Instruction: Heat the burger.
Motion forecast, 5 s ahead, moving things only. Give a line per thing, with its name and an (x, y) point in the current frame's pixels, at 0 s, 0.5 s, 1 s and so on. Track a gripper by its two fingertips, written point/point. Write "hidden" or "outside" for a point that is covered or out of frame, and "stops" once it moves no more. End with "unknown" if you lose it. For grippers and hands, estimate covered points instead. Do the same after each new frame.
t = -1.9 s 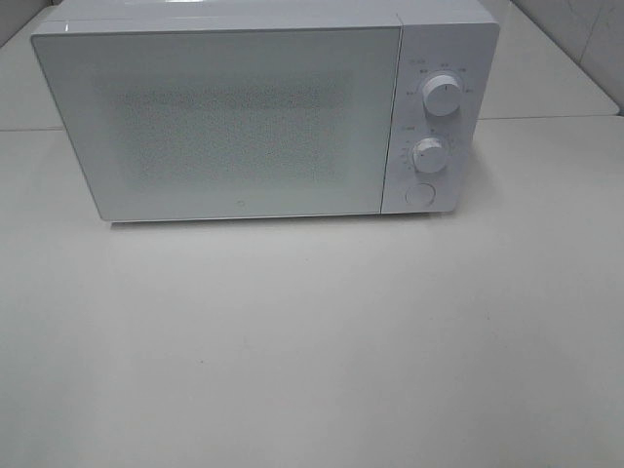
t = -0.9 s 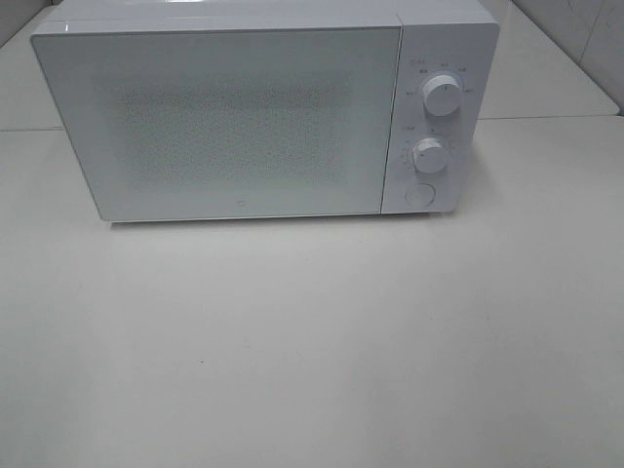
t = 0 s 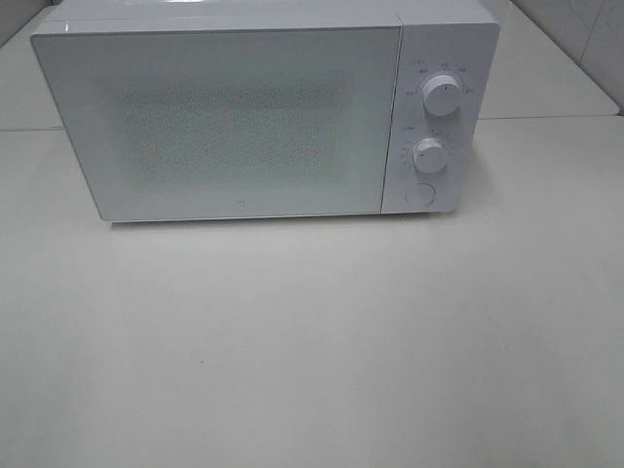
right gripper: outside outside outside (593, 180)/(594, 188) (551, 206)/(551, 215) (486, 216)/(487, 225) (448, 204)/(449, 212) (421, 199)/(422, 207) (422, 194)/(423, 202) stops

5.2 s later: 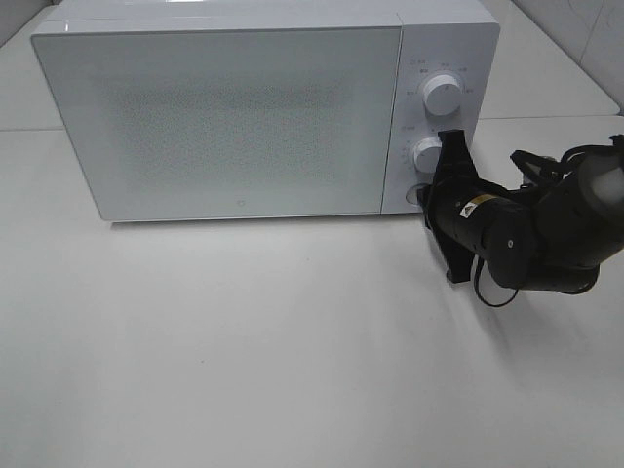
white microwave door: (228, 125) (226, 134) (222, 156) (168, 203) (139, 220) stops
right gripper: (417, 191)/(418, 199) (413, 190)/(414, 198) (409, 190)/(409, 198) (409, 190)/(410, 198) (409, 210)/(411, 218) (426, 227)/(427, 235) (467, 236)/(468, 249) (489, 225)/(489, 245) (505, 208)/(502, 236) (505, 163)/(491, 258) (460, 149)/(454, 246)

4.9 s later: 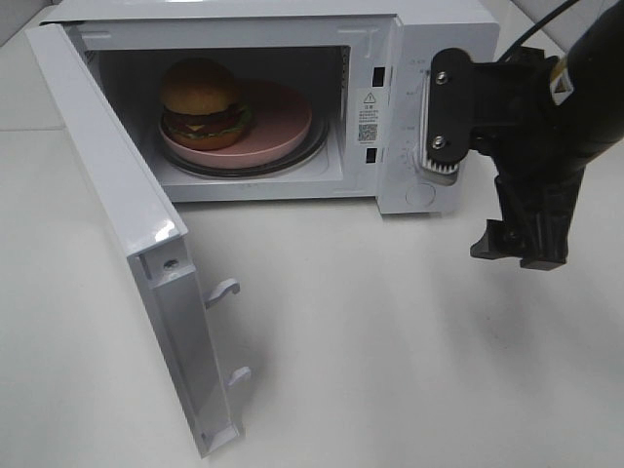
burger: (204, 104) (204, 104) (204, 104) (204, 104) (204, 104) (204, 104) (204, 105) (210, 105) (237, 104) (232, 119) (236, 128)
pink plate: (236, 125) (236, 125) (236, 125) (236, 125) (236, 125) (236, 125) (236, 125) (242, 126) (263, 129) (262, 138) (268, 147)
right gripper: (478, 152)/(472, 253) (388, 137)/(384, 219) (342, 131)/(335, 210) (295, 125)/(287, 200) (277, 119)/(270, 192) (271, 114)/(264, 178) (265, 128)/(257, 178) (264, 153)/(259, 170) (266, 161)/(263, 172) (270, 170)/(267, 181) (293, 176)/(290, 187)

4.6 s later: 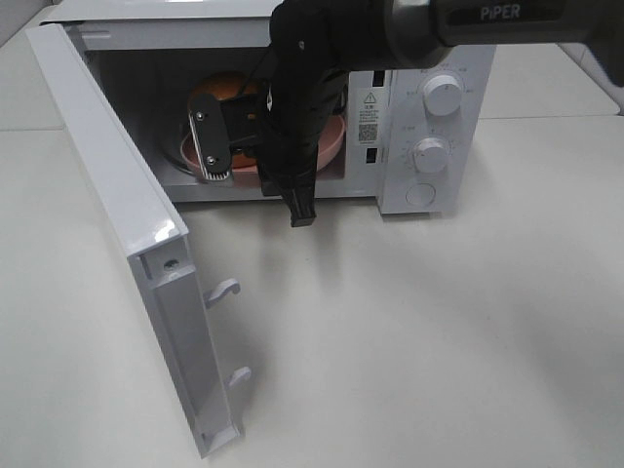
burger: (232, 121) (236, 129) (241, 138) (263, 145) (320, 151) (394, 152) (503, 144) (606, 164) hidden hidden hidden
pink plate: (263, 139) (269, 149) (274, 158) (296, 168) (352, 181) (434, 193) (539, 198) (620, 210) hidden hidden hidden
right gripper: (273, 171)/(270, 181) (296, 177)/(293, 188) (319, 183)/(316, 194) (360, 191)/(357, 202) (436, 201)/(433, 213) (531, 215)/(527, 228) (621, 230)/(617, 244) (622, 241)/(622, 253) (622, 257)/(622, 268) (622, 281)/(622, 293) (622, 305)/(622, 317)

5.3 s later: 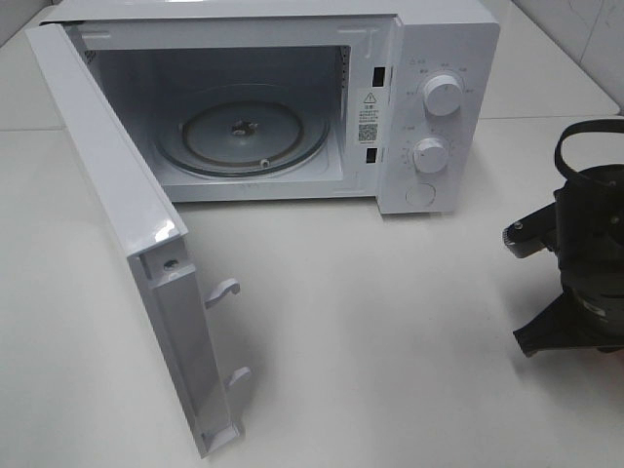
right gripper: (620, 314)/(617, 326) (620, 301)/(603, 328) (617, 287)/(582, 326) (614, 273)/(561, 325) outside outside outside outside outside outside outside

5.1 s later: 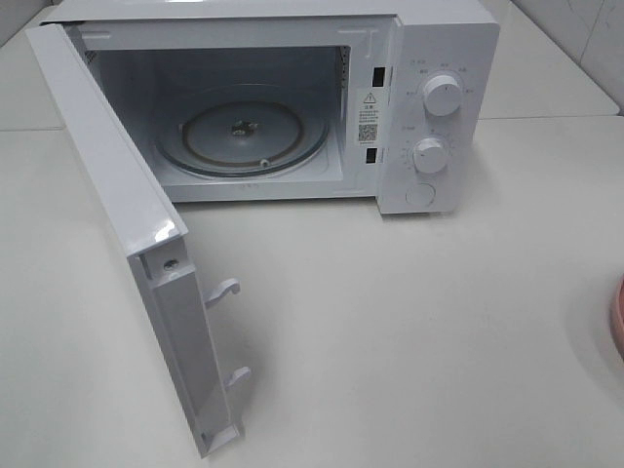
white microwave door: (135, 222) (135, 222) (135, 222) (135, 222) (135, 222) (135, 222) (135, 222) (200, 180) (221, 150) (228, 127) (228, 126)
left gripper: outside outside outside outside outside outside (63, 146)/(67, 158) (132, 123)/(136, 134) (206, 104)/(209, 116) (278, 93)/(280, 104) (325, 104)/(327, 114)

